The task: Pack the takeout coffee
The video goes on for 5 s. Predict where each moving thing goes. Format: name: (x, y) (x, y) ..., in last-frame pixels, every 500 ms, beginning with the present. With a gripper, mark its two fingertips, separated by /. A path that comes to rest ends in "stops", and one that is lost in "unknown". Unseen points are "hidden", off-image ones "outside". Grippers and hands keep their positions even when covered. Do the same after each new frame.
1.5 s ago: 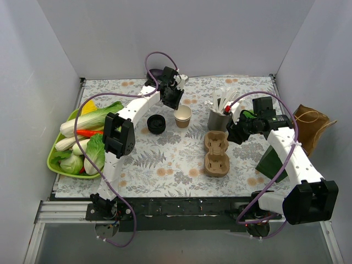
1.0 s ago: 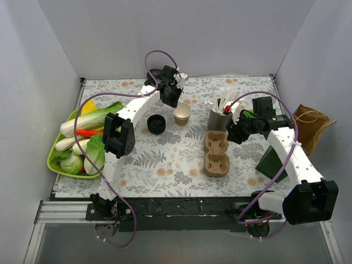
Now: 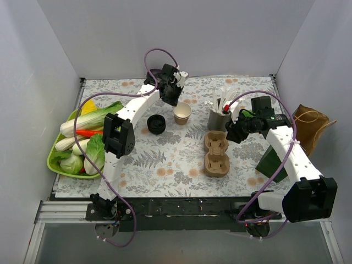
robot's right gripper: (226, 138)/(230, 131) (225, 138)/(229, 132) (224, 136)/(228, 130) (197, 136)/(198, 127) (186, 139)/(184, 126) (185, 133)/(182, 120) (186, 132)/(183, 120) (186, 130)/(183, 118) (185, 128)/(183, 116) (184, 127)/(182, 116) (184, 131)/(181, 120)

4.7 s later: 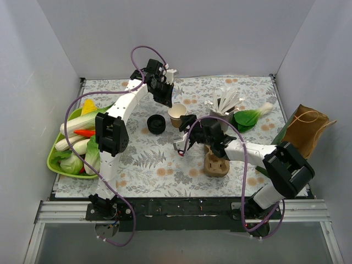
brown paper cup: (177, 113) (177, 113) (176, 112) (176, 112) (177, 112) (178, 113) (174, 110) (161, 101) (151, 109) (151, 132) (157, 148)
brown paper cup: (177, 118) (176, 117) (176, 117) (175, 116) (176, 116) (178, 118) (179, 119) (180, 116) (180, 114) (179, 109) (179, 106)
robot's left gripper: (171, 107)/(172, 107) (171, 106)/(172, 107) (170, 106)/(171, 106) (171, 106)/(171, 106) (171, 106)/(171, 106) (172, 107)/(173, 107) (172, 102)/(173, 102) (157, 79)/(158, 79) (140, 106)/(141, 106) (144, 121)/(144, 122) (148, 143)/(149, 144)
robot's right gripper: (184, 128)/(181, 117) (184, 130)/(181, 119) (184, 129)/(181, 118) (185, 129)/(182, 118) (186, 129)/(182, 118) (187, 135)/(184, 124) (185, 134)/(183, 121) (179, 132)/(179, 125) (178, 130)/(179, 129) (181, 116)/(181, 115) (177, 110)/(178, 104)

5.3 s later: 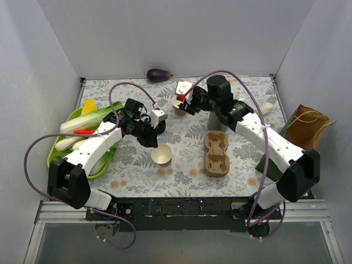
brown paper cup: (162, 155) (171, 160) stops
robot's left gripper: (158, 146)/(158, 146) (168, 150)/(168, 151) (168, 148)/(170, 152) (164, 118)/(171, 126) (155, 117)/(162, 123) (158, 122)/(163, 126) (160, 123)/(164, 127) (160, 124)/(163, 127) (160, 126)/(163, 129) (160, 128)/(163, 130) (161, 129)/(162, 130)
robot's right gripper: (179, 105)/(182, 94) (187, 121)/(190, 111) (189, 121)/(193, 110) (189, 117)/(194, 105) (197, 115)/(203, 104) (198, 115)/(205, 105) stops

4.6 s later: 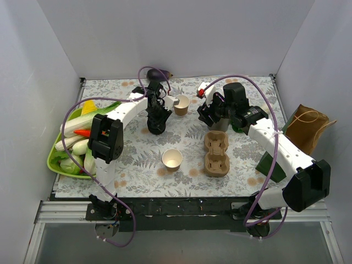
black cup lid: (156, 123) (157, 119) (160, 114) (162, 119) (164, 129) (169, 140) (175, 151) (176, 153) (176, 157) stops
robot's left gripper: (160, 128)/(163, 130) (161, 127)/(162, 128) (168, 116)/(169, 117) (164, 128)/(165, 128) (167, 124)/(167, 124) (175, 129)/(175, 130) (176, 155)/(176, 155) stops
robot's right gripper: (199, 118)/(206, 107) (199, 118)/(206, 108) (199, 118)/(206, 108) (198, 121)/(205, 111) (198, 123)/(205, 113) (192, 134)/(197, 124) (192, 147)/(195, 134) (190, 155)/(189, 140) (184, 160)/(182, 144) (181, 160)/(178, 148) (179, 157)/(178, 147)

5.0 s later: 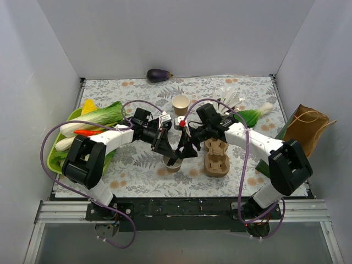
black cup lid: (174, 157) (173, 158) (172, 157) (172, 157) (176, 157) (185, 150) (190, 141) (192, 141) (194, 142) (193, 140) (183, 126)
robot's left gripper: (176, 157)/(176, 157) (174, 154)/(175, 155) (172, 151)/(174, 152) (171, 147)/(172, 149) (169, 146)/(171, 148) (168, 147)/(170, 149) (161, 153)/(164, 155) (153, 141)/(158, 144) (148, 135)/(154, 137) (149, 134)/(154, 136) (150, 130)/(155, 133)
robot's right gripper: (179, 157)/(178, 147) (178, 155)/(177, 145) (174, 155)/(174, 146) (174, 156)/(173, 146) (174, 156)/(174, 146) (174, 157)/(174, 145) (186, 146)/(186, 136) (191, 150)/(188, 142) (193, 149)/(191, 142) (192, 148)/(192, 146) (182, 134)/(181, 133)

